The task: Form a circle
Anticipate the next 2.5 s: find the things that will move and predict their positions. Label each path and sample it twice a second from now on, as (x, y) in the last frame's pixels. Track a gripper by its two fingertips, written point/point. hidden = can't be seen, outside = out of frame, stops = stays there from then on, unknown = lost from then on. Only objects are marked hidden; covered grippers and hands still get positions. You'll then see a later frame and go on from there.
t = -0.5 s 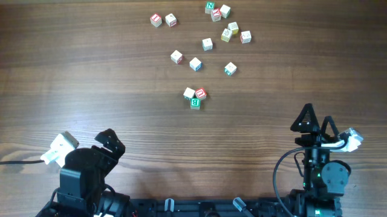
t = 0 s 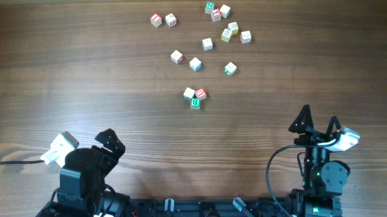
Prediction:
robot's left gripper: (90, 153)/(113, 128) (90, 153)/(113, 128) (88, 148)/(110, 124) (100, 116)/(127, 108) stops

